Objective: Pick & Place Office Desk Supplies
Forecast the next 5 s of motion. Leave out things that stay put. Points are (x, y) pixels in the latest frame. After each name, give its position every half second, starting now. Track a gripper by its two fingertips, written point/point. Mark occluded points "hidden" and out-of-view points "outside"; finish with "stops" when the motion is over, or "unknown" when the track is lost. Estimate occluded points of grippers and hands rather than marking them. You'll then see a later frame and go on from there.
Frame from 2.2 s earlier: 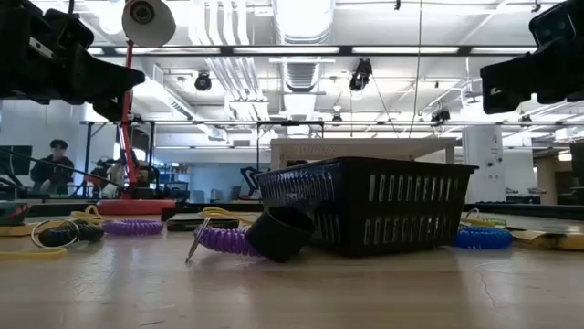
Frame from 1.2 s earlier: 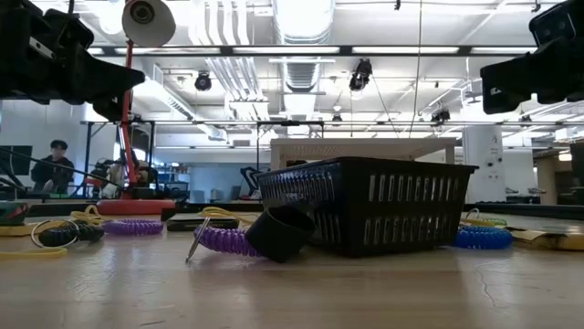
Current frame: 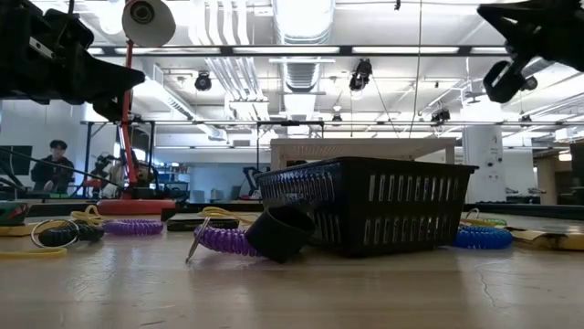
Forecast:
red plastic basket: hidden hidden hidden hidden hidden hidden (351, 60) (371, 83) (396, 114) (403, 126) (403, 126)
robot's right gripper: (474, 10)/(474, 10) outside (351, 93)/(355, 106) (350, 173)/(354, 178) (362, 185)/(362, 186) (369, 177)/(369, 177) (377, 14)/(377, 15) (368, 65)/(369, 65) (385, 110)/(385, 110) (382, 127)/(382, 127) (367, 113)/(383, 114)

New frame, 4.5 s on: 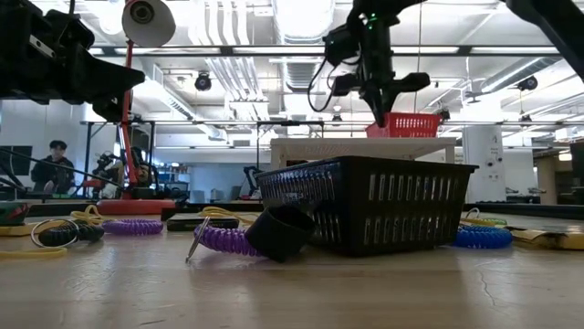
black plastic basket: (365, 205) (365, 205) (365, 205) (365, 205) (365, 205) (365, 205) (365, 205) (366, 179) (364, 75) (324, 75) (304, 95)
robot's left gripper: (142, 77)/(142, 77) (142, 77)/(142, 77) (148, 62)/(148, 62) (178, 73)/(178, 73) (254, 76)/(260, 57) (299, 137)/(313, 122) (307, 190)/(326, 181) (322, 200)/(326, 198) (315, 77)/(316, 76) (285, 81)/(285, 81) (275, 109)/(276, 109)
robot's right gripper: (382, 127)/(382, 127) (367, 113)/(383, 114) (375, 44)/(390, 52) (422, 19)/(431, 29) (479, 4)/(485, 19) outside/(481, 10) outside/(482, 7) outside/(482, 6) outside outside outside

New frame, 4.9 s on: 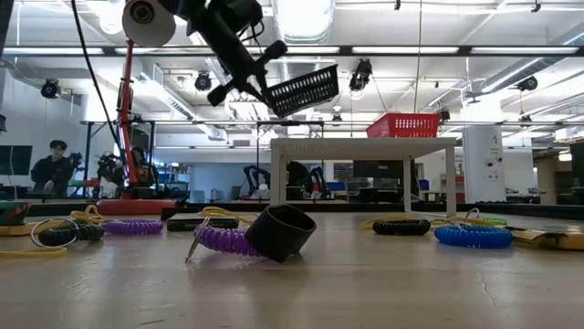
black plastic basket: (302, 91) (309, 108) (306, 125) (309, 125) (312, 125) (315, 125) (317, 125) (328, 126) (335, 127) stops
robot's left gripper: (273, 107)/(274, 106) (278, 119)/(280, 118) (278, 125)/(284, 121) (284, 116)/(291, 109) (299, 64)/(303, 57) (297, 88)/(299, 86) (291, 114)/(293, 116) (297, 118)/(298, 119) (272, 69)/(276, 62) (224, 53)/(228, 41) (213, 68)/(218, 56)
robot's right gripper: outside outside outside outside outside outside outside outside outside (328, 69)/(339, 79) (313, 113)/(322, 117)

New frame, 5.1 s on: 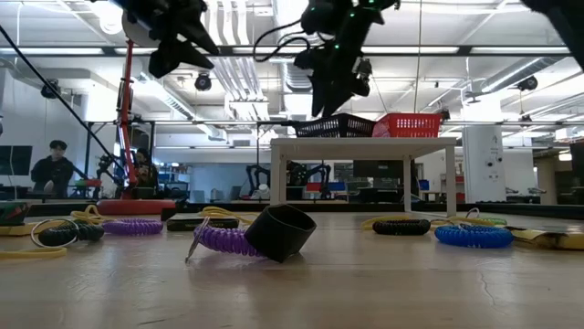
black plastic basket: (335, 127) (328, 126) (311, 124) (331, 127) (335, 130) stops
robot's right gripper: (314, 117)/(322, 120) (308, 128)/(311, 129) (313, 119)/(313, 119) (334, 126)/(334, 126) (338, 127)/(338, 127) (349, 87)/(349, 89) (393, 51)/(392, 56) (340, 103)/(341, 104) (337, 121)/(337, 121) (340, 124)/(340, 124) (347, 98)/(347, 99)

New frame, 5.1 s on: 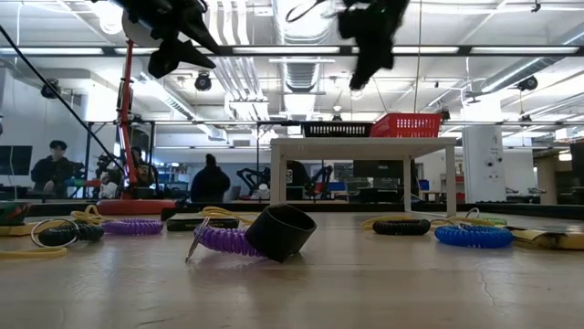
yellow plastic basket: hidden hidden hidden hidden hidden hidden hidden hidden hidden (332, 80) (333, 98)
robot's right gripper: (359, 83)/(359, 84) (407, 101)/(407, 102) (392, 119)/(393, 120) (387, 117)/(388, 117) (441, 63)/(441, 66) outside outside outside (393, 5)/(393, 5) (302, 70)/(302, 70) (313, 94)/(313, 94)

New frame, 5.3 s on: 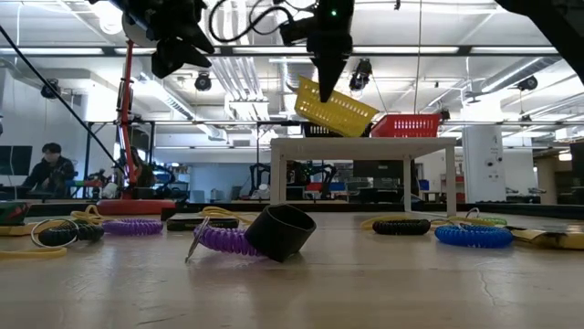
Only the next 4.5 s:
yellow plastic basket: (334, 109) (337, 114) (340, 119) stops
green coil keychain: (483, 222) (483, 222) (483, 222) (483, 222) (483, 222) (483, 222) (485, 222) (455, 189) (407, 119) (375, 75)
robot's right gripper: (326, 102)/(326, 102) (334, 110)/(334, 110) (333, 107)/(332, 103) (332, 83)/(333, 79) (393, 32)/(396, 42) (452, 125)/(465, 137) (487, 224)/(489, 221) (461, 188)/(461, 189) (373, 11)/(374, 12) (378, 69)/(378, 69)

